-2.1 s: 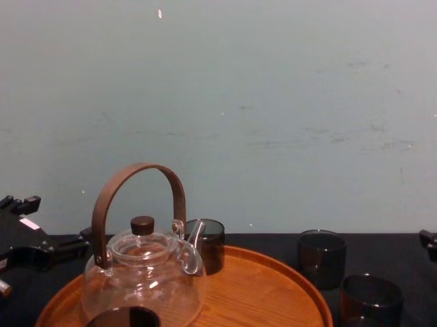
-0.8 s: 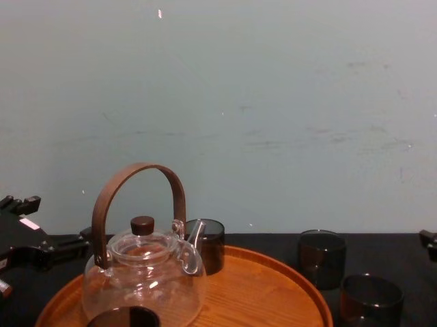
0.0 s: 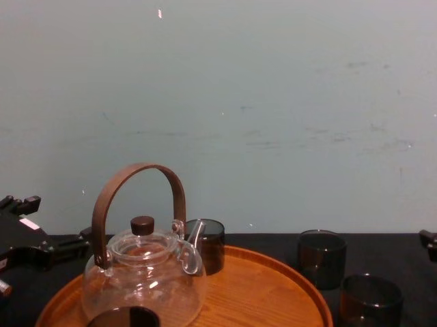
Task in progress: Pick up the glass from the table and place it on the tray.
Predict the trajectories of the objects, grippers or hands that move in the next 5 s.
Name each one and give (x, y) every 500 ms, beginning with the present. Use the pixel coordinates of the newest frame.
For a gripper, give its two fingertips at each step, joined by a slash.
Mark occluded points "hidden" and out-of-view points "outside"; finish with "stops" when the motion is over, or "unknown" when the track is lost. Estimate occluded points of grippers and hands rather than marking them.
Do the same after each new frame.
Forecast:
right black gripper: (422, 238)/(436, 223) (422, 238)/(436, 223) (421, 242)/(436, 226) (426, 255)/(436, 236) (433, 292)/(436, 266) (426, 320)/(436, 289) (406, 322)/(432, 288) (388, 318)/(421, 284) (373, 317)/(408, 285) (361, 316)/(395, 285) (353, 311)/(386, 282)

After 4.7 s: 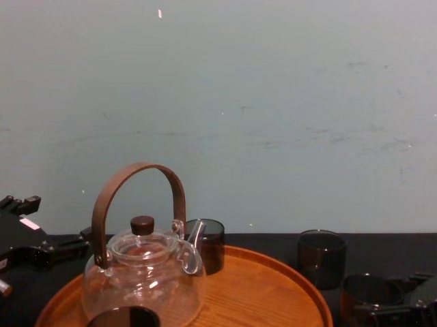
smoky grey glass: (371, 309) (370, 306) (370, 306) (370, 305) (370, 305) (373, 294) (373, 270) (351, 250) (322, 256) (298, 275) (282, 261)
right black gripper: (356, 315)/(390, 285) (350, 309)/(384, 281) (348, 309)/(381, 282) (348, 309)/(381, 282) (348, 309)/(381, 282) (353, 293)/(384, 269) (354, 267)/(385, 244) (332, 249)/(363, 225) (302, 256)/(334, 229) (277, 276)/(307, 245) (260, 262)/(294, 235)

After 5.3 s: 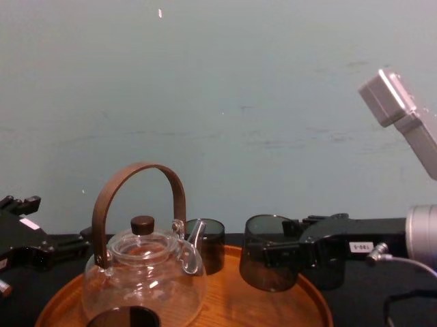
smoky grey glass: (271, 253) (263, 255) (259, 261) (259, 272) (259, 278) (258, 282) (257, 284) stops
right black gripper: (248, 252)/(285, 229) (239, 255)/(277, 232) (236, 262)/(273, 239) (234, 272)/(272, 249) (235, 279)/(272, 255) (234, 282)/(272, 257) (234, 283)/(272, 256) (244, 284)/(282, 256) (268, 284)/(304, 256) (291, 284)/(325, 257) (323, 283)/(357, 256)

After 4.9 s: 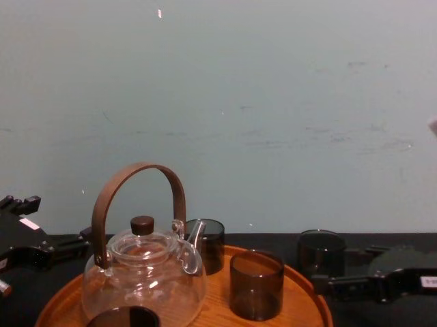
right black gripper: (314, 285)/(348, 257) (348, 278)/(382, 254) (361, 264)/(395, 247) (347, 261)/(383, 246) (327, 258)/(366, 241) (314, 256)/(351, 239) (308, 253)/(344, 238) (304, 251)/(340, 236) (302, 251)/(336, 236) (302, 254)/(329, 240) (301, 255)/(326, 242)

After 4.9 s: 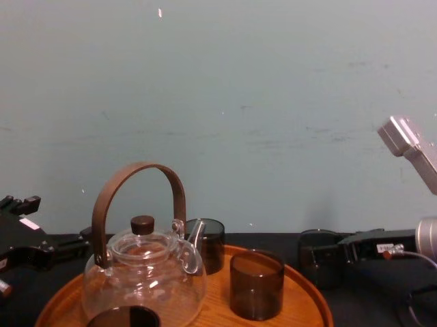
smoky grey glass: (322, 260) (322, 260) (322, 260) (331, 253) (340, 247) (343, 255) (336, 270) (322, 283) (305, 295) (267, 308) (244, 309)
right black gripper: (301, 255)/(326, 242) (301, 255)/(326, 242) (301, 255)/(326, 242) (312, 250)/(339, 235) (322, 245)/(353, 228) (326, 253)/(356, 234) (320, 268)/(347, 246) (305, 283)/(332, 256) (287, 298)/(313, 268) (250, 314)/(279, 279) (225, 314)/(255, 280)

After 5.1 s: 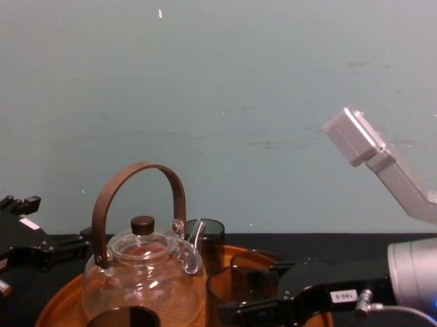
smoky grey glass: (239, 309) (233, 313) (231, 318) stops
right black gripper: (221, 314)/(251, 280) (213, 320)/(244, 286) (209, 326)/(241, 294) (211, 326)/(243, 295) (212, 326)/(245, 295) (213, 326)/(248, 293) (228, 326)/(261, 290) (265, 323)/(293, 287) (309, 301)/(334, 268) (339, 259)/(370, 237) (351, 222)/(391, 211)

